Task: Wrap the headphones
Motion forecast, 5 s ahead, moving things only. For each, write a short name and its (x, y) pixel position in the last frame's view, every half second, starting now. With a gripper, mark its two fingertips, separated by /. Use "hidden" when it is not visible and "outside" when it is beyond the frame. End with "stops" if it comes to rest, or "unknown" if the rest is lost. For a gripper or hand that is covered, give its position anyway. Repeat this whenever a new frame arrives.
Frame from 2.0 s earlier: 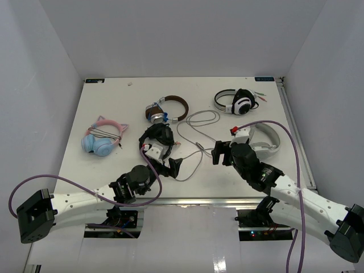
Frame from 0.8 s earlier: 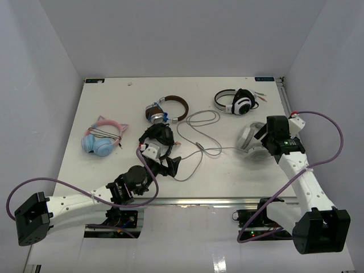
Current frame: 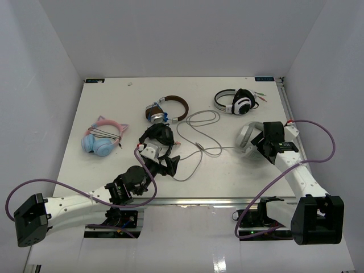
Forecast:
white-grey headphones with cable: (257, 140) (257, 140) (255, 141) (253, 142) (239, 143) (209, 148) (204, 157) (204, 157) (204, 158) (198, 141) (192, 124)
robot's left gripper: (161, 148)/(179, 156) (161, 148)/(179, 156) (160, 147)/(178, 155) (160, 147)/(178, 155) (171, 120)/(190, 128) (190, 124)/(203, 135) (196, 130)/(205, 140) (189, 131)/(199, 142) (189, 134)/(198, 143) (190, 138)/(193, 141) (171, 119)/(175, 120)
robot's right gripper: (257, 144)/(269, 155) (258, 139)/(270, 153) (259, 141)/(270, 156) (260, 152)/(267, 161) (248, 141)/(256, 144) (221, 152)/(229, 152) (218, 158)/(226, 157) (218, 158)/(226, 157) (218, 158)/(226, 158) (218, 161)/(225, 160) (210, 153)/(225, 145)

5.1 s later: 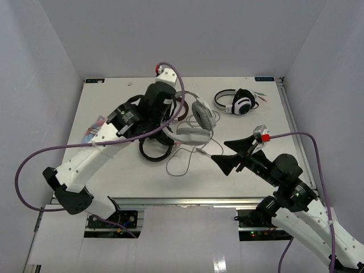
white-grey headphones with cable: (191, 119) (183, 115) (185, 126) (185, 133) (189, 144) (191, 159) (193, 185) (189, 182) (181, 167) (178, 160) (177, 154)
robot's left gripper: (162, 106)/(166, 107) (150, 103)/(154, 104) (157, 110)/(161, 111) (159, 117)/(163, 118) (166, 124)/(169, 125) (180, 138)/(181, 140) (186, 157)/(187, 159) (176, 158)/(179, 160) (159, 148)/(162, 150) (153, 143)/(156, 144) (149, 139)/(152, 140)
robot's right gripper: (211, 155)/(223, 142) (200, 161)/(208, 141) (191, 174)/(193, 159) (192, 175)/(193, 166) (189, 175)/(190, 170) (188, 170)/(188, 170) (178, 153)/(178, 153) (192, 135)/(192, 135) (199, 136)/(199, 136) (194, 140)/(194, 140) (189, 141)/(189, 141)

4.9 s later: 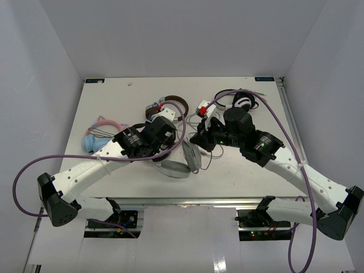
white-grey headphones with cable: (177, 154) (175, 153) (176, 144) (177, 136) (180, 129) (183, 119) (181, 119) (179, 123) (181, 133) (183, 146) (181, 154)
robot's left gripper: (149, 139)/(152, 141) (147, 139)/(150, 141) (150, 134)/(154, 135) (153, 131)/(157, 131) (154, 127)/(157, 127) (154, 123)/(158, 123) (153, 123)/(156, 122) (154, 126)/(157, 125) (153, 131)/(156, 130) (162, 143)/(164, 145) (154, 141)/(156, 143)
robot's right gripper: (189, 140)/(189, 140) (182, 147)/(183, 146) (179, 155)/(179, 153) (175, 157)/(176, 156) (171, 160)/(172, 158) (166, 165)/(169, 158) (161, 160)/(165, 152) (162, 163)/(166, 156) (173, 156)/(173, 156) (191, 139)/(191, 139) (194, 137)/(194, 137)

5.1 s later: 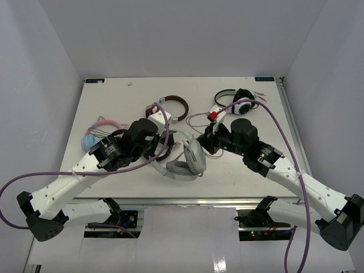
white-grey headphones with cable: (180, 155) (181, 151) (181, 150) (179, 150) (179, 151) (178, 155) (179, 150) (178, 144) (177, 139) (179, 130) (180, 122)
robot's left gripper: (153, 141)/(156, 142) (156, 132)/(159, 134) (154, 126)/(157, 128) (153, 126)/(155, 128) (151, 127)/(154, 129) (153, 133)/(156, 134) (152, 134)/(155, 136) (153, 136)/(156, 137) (149, 137)/(152, 137) (155, 125)/(159, 125) (150, 124)/(154, 124)
robot's right gripper: (195, 139)/(195, 139) (198, 137)/(198, 137) (199, 140)/(199, 140) (195, 146)/(195, 146) (191, 149)/(191, 149) (186, 155)/(186, 154) (183, 159)/(183, 157) (180, 156)/(180, 155) (173, 153)/(173, 153) (171, 150)/(172, 149) (174, 156)/(175, 155)

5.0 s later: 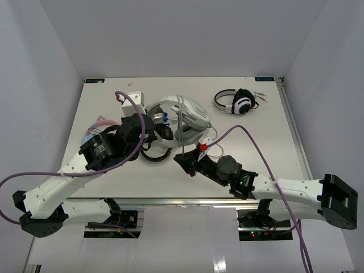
white-grey headphones with cable: (180, 121) (175, 125) (174, 130) (174, 133) (176, 141) (179, 155) (178, 160) (174, 159) (172, 154) (174, 151) (178, 145)
robot's left gripper: (149, 125)/(153, 124) (147, 129)/(151, 128) (150, 132)/(153, 132) (151, 135)/(153, 134) (154, 140)/(157, 140) (150, 144)/(153, 146) (155, 143)/(158, 146) (149, 137)/(151, 139) (150, 129)/(152, 132) stops
robot's right gripper: (174, 157)/(176, 155) (172, 155)/(174, 152) (165, 163)/(168, 158) (159, 172)/(162, 166) (162, 165)/(162, 165) (180, 134)/(180, 134) (191, 142)/(191, 142) (192, 151)/(192, 151) (191, 157)/(191, 156) (186, 163)/(186, 162) (180, 163)/(180, 162)

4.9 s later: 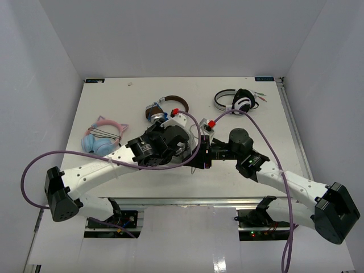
white-grey headphones with cable: (178, 147) (178, 139) (179, 134) (181, 128) (180, 126) (181, 127) (179, 128) (180, 136) (180, 141) (184, 155) (180, 169)
robot's left gripper: (149, 129)/(151, 131) (153, 128)/(156, 129) (154, 131)/(157, 132) (152, 130)/(155, 130) (152, 130)/(155, 130) (154, 131)/(158, 131) (152, 132)/(155, 132) (155, 134)/(158, 135) (154, 138)/(157, 138) (158, 142)/(161, 144) (160, 151)/(162, 154)
robot's right gripper: (181, 163)/(182, 162) (177, 159)/(177, 157) (171, 158)/(172, 156) (167, 157)/(169, 155) (171, 157)/(174, 153) (171, 157)/(173, 152) (170, 156)/(173, 151) (171, 156)/(174, 151) (174, 150)/(174, 150) (191, 140)/(192, 140) (201, 137)/(202, 136)

